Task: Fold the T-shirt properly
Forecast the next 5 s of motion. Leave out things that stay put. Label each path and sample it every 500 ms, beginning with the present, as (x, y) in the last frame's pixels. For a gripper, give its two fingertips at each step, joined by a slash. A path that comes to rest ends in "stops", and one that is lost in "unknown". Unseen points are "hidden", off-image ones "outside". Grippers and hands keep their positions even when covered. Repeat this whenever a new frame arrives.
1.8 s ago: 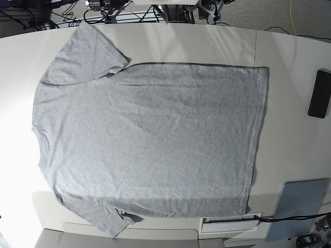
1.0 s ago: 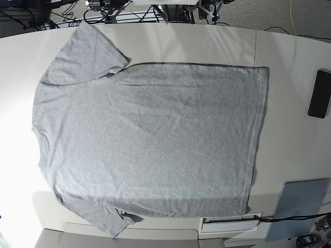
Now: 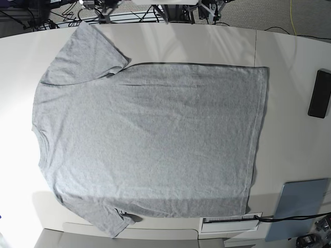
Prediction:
robot's left gripper: (207, 5)/(200, 6) outside (252, 4)/(244, 1) (271, 48)/(264, 41) (264, 76)/(256, 63) (261, 87)/(255, 75) (259, 84)/(254, 74) (255, 75)/(254, 74) stops
robot's right gripper: (117, 5)/(114, 6) outside outside (73, 26)/(70, 29) (68, 38)/(65, 41) (68, 38)/(65, 41) (68, 42)/(64, 45) (61, 35)/(56, 41) (60, 39)/(54, 53) (73, 33)/(69, 46) (75, 47)/(71, 60)

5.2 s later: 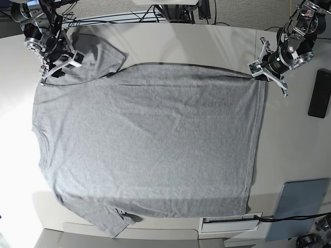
grey T-shirt: (143, 135) (143, 135) (142, 128) (140, 113) (139, 107) (138, 111) (139, 120) (138, 125) (138, 128) stops
robot's left gripper: (255, 75)/(254, 74) (254, 75)/(254, 74) (255, 64)/(254, 62) (252, 43)/(252, 42) (252, 37)/(252, 36) (262, 49)/(261, 47) (257, 74)/(256, 73) (252, 85)/(252, 85) (256, 98)/(255, 97) stops
robot's right gripper: (77, 50)/(73, 62) (78, 53)/(77, 54) (68, 47)/(68, 48) (60, 24)/(60, 25) (59, 14)/(58, 15) (53, 43)/(53, 44) (56, 73)/(55, 74) (62, 91)/(61, 92) (62, 106)/(61, 106) (57, 106)/(57, 106) (61, 101)/(54, 110)

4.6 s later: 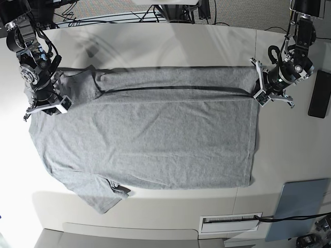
grey T-shirt: (138, 130) (138, 130) (138, 130) (138, 130) (138, 130) (138, 123) (137, 106) (138, 99) (138, 99) (139, 97) (146, 94)
robot's left gripper: (256, 100)/(256, 99) (258, 101)/(254, 97) (276, 112)/(263, 105) (250, 90)/(250, 90) (247, 89)/(246, 88) (242, 74)/(241, 73) (252, 54)/(251, 54) (254, 43)/(253, 42) (255, 42)/(254, 42) (259, 39)/(258, 39) (262, 40)/(258, 38)
robot's right gripper: (57, 106)/(57, 106) (61, 101)/(55, 110) (54, 104)/(46, 112) (48, 98)/(48, 98) (55, 87)/(54, 87) (54, 68)/(53, 68) (51, 48)/(50, 48) (51, 42)/(50, 42) (47, 34)/(47, 34) (48, 44)/(48, 44) (54, 57)/(54, 57)

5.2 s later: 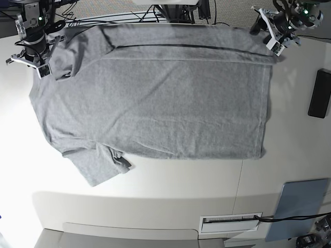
robot's left gripper: (267, 44)/(255, 36) (292, 89)/(278, 83) (276, 135)/(264, 133) (266, 156)/(254, 157) (257, 151)/(247, 151) (251, 150)/(250, 150) stops
robot's right gripper: (53, 65)/(53, 65) (56, 94)/(43, 100) (59, 113)/(45, 117) (59, 111)/(46, 115) (59, 111)/(46, 115) (63, 117)/(50, 122) (68, 151)/(56, 155) (68, 156)/(58, 160) (67, 153)/(56, 157) (67, 148)/(57, 152) (65, 145)/(64, 145)

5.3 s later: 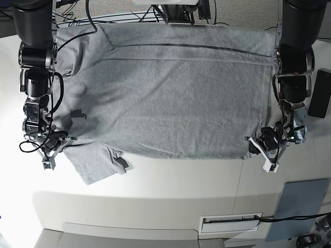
grey T-shirt: (148, 93) (148, 89) (148, 82) (148, 78) (148, 76) (148, 76) (148, 76) (148, 77) (149, 75) (153, 70) (154, 64)
robot's left gripper: (252, 151)/(251, 151) (256, 147)/(255, 147) (269, 134)/(269, 134) (273, 107)/(272, 107) (272, 108)/(272, 107) (272, 107)/(272, 107) (272, 107)/(272, 107) (272, 106)/(272, 106) (272, 106)/(272, 106) (287, 111)/(286, 111) (288, 91)/(287, 91)
robot's right gripper: (64, 149)/(63, 149) (62, 148)/(62, 148) (53, 134)/(52, 134) (46, 117)/(46, 117) (64, 134)/(53, 137) (71, 139)/(62, 142) (73, 127)/(65, 129) (66, 138)/(65, 138) (59, 113)/(58, 113) (54, 98)/(53, 98) (53, 79)/(52, 80)

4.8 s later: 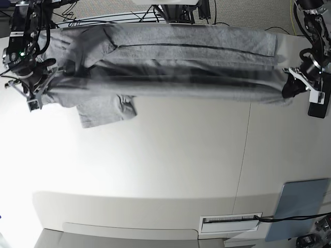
grey T-shirt: (154, 65) (153, 63) (153, 61) (153, 61) (153, 61) (154, 60) (155, 59) stops
robot's left gripper: (289, 98)/(288, 98) (286, 84)/(285, 84) (291, 81)/(282, 80) (291, 81)/(282, 80) (291, 83)/(281, 82) (291, 83)/(282, 82) (291, 83)/(281, 81) (291, 83)/(282, 81) (291, 82)/(282, 81) (291, 83)/(282, 82) (279, 76)/(270, 75)
robot's right gripper: (55, 88)/(54, 89) (50, 73)/(49, 73) (53, 71)/(45, 74) (62, 96)/(54, 99) (82, 112)/(74, 115) (93, 111)/(92, 111) (100, 103)/(99, 103) (116, 49)/(115, 49) (124, 30)/(123, 31) (122, 33)/(118, 38) (112, 54)/(107, 58)

